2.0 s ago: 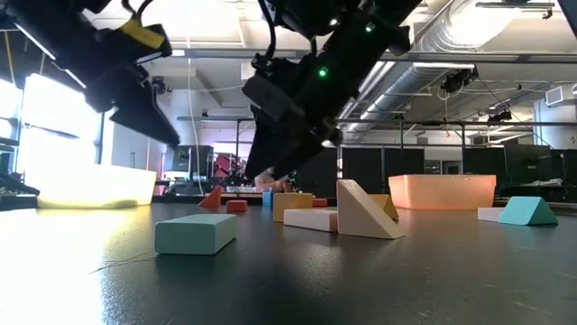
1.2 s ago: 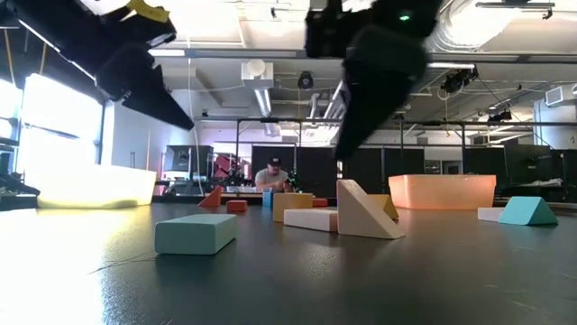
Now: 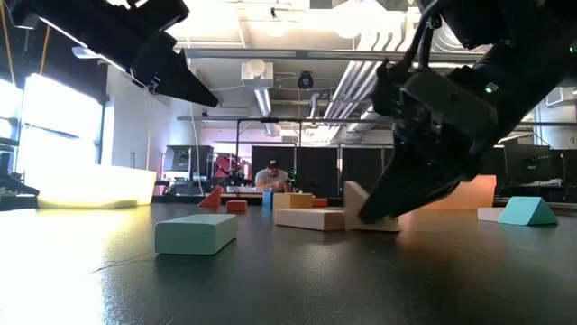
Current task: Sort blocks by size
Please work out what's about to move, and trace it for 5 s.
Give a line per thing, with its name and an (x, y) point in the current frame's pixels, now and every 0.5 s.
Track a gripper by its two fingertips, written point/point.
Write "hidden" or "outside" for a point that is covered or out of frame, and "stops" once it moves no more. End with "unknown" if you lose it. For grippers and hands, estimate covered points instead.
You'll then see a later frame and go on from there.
beige wedge block: (368, 210) (424, 129) hidden hidden hidden hidden hidden hidden hidden hidden hidden
left gripper: (215, 107)/(218, 102) (215, 107)/(218, 102) (215, 116)/(219, 111) (214, 122)/(218, 117) (209, 126)/(214, 121) (202, 125)/(207, 120) (188, 95)/(193, 90) outside outside outside outside
right gripper: (362, 222)/(368, 214) (420, 138)/(427, 133) (428, 157)/(440, 151) (400, 143)/(414, 140) (329, 119)/(342, 123) (260, 104)/(272, 117) (246, 98)/(258, 115) (247, 101)/(259, 118) (247, 101)/(258, 116) stops

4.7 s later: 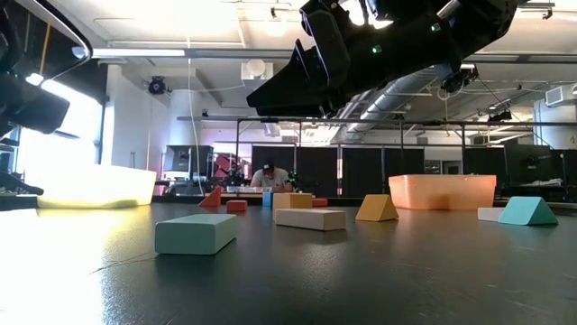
flat green block: hidden hidden (22, 210) (22, 210) (23, 210) (32, 210) (95, 155) hidden hidden hidden hidden
left gripper: outside outside (9, 191)/(40, 193) (9, 192)/(40, 193) (36, 213)/(26, 208) (50, 220)/(30, 212) (105, 161)/(87, 159) (110, 152)/(98, 148) (153, 146)/(141, 144) (200, 141)/(208, 135) (212, 160)/(223, 156)
right gripper: (247, 99)/(257, 112) (247, 99)/(257, 112) (247, 99)/(257, 112) (247, 101)/(258, 114) (247, 101)/(258, 115) (246, 100)/(257, 113) (245, 95)/(256, 108) (245, 98)/(257, 109) (256, 113)/(270, 122) (287, 135)/(301, 142) (290, 154)/(306, 161)

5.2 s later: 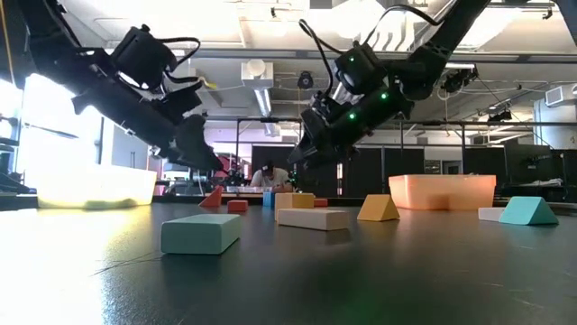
yellow-orange triangular block: (377, 209) (377, 209) (377, 209) (377, 209) (377, 209) (377, 209) (377, 209) (377, 209) (377, 209) (376, 209) (385, 189)
left gripper: (213, 171)/(224, 167) (215, 173)/(226, 168) (216, 171)/(229, 164) (216, 171)/(229, 164) (218, 169)/(230, 162) (220, 167)/(232, 160) (224, 163)/(235, 154) stops
right gripper: (288, 162)/(305, 168) (291, 174)/(305, 180) (301, 202)/(310, 204) (295, 176)/(301, 174) outside outside outside (486, 73)/(494, 68) (365, 128)/(362, 125) (370, 188)/(349, 184) (387, 200)/(369, 194)

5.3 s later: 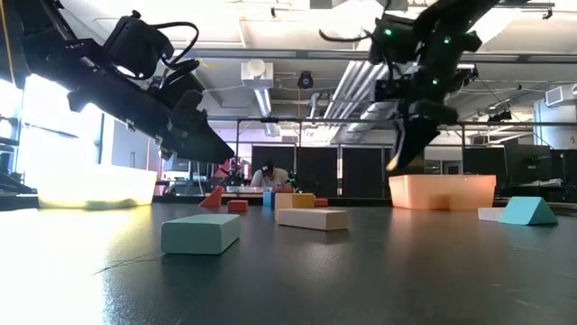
yellow-orange triangular block: (402, 160) (432, 162) hidden hidden hidden hidden hidden hidden hidden hidden hidden
left gripper: (224, 163)/(234, 154) (224, 163)/(234, 154) (224, 163)/(234, 154) (224, 163)/(235, 154) (225, 162)/(236, 153) (226, 161)/(236, 152) (226, 161)/(236, 152) (226, 161)/(236, 152) (223, 164)/(235, 153) (219, 183)/(239, 176) (216, 186)/(235, 184)
right gripper: (399, 168)/(395, 162) (429, 165)/(419, 169) (414, 152)/(404, 152) (376, 135)/(367, 131) (352, 158)/(345, 153) (375, 170)/(370, 164) (480, 170)/(471, 164) (569, 173)/(557, 170) (467, 146)/(468, 139) (365, 105)/(374, 114) (349, 105)/(360, 116)

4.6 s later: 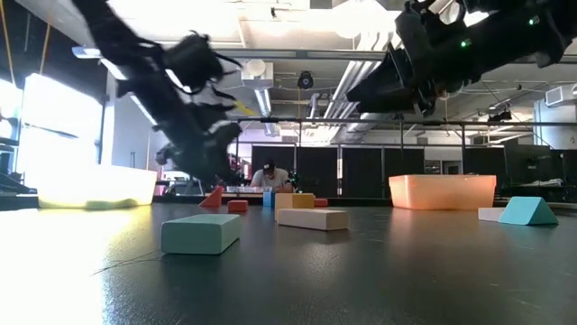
red rectangular block: (237, 206) (230, 206) (224, 206) (223, 205) (215, 203) (175, 175) (127, 135) hidden hidden hidden hidden
left gripper: (218, 187)/(240, 181) (215, 186)/(233, 184) (213, 185)/(227, 187) (208, 198)/(234, 199) (208, 202)/(237, 204) (174, 177)/(196, 180) (115, 147)/(134, 153) (119, 155)/(136, 156) (169, 135)/(183, 132) (209, 119)/(220, 112) (208, 122)/(220, 117)
right gripper: (346, 97)/(357, 109) (349, 107)/(360, 118) (352, 116)/(363, 127) (352, 122)/(364, 132) (349, 135)/(360, 143) (343, 141)/(353, 149) (341, 138)/(353, 146) (331, 125)/(343, 134) (308, 96)/(320, 105) (287, 85)/(297, 93) (277, 146)/(280, 146)

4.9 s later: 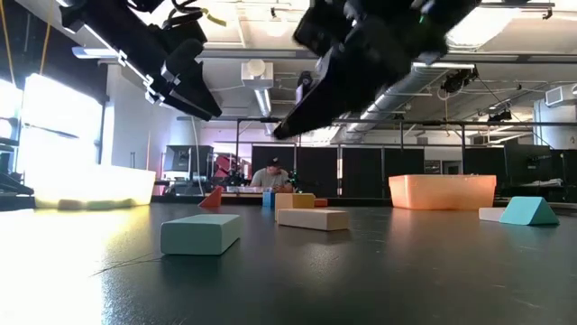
orange rectangular block: (293, 207) (294, 207) (337, 186) (379, 165) hidden hidden hidden hidden hidden hidden hidden
left gripper: (208, 120)/(220, 115) (208, 130)/(219, 127) (208, 135)/(219, 132) (209, 134)/(220, 131) (210, 132)/(221, 130) stops
right gripper: (275, 135)/(280, 137) (287, 186)/(280, 181) (333, 187)/(321, 179) (375, 167)/(362, 159) outside outside outside outside outside outside outside

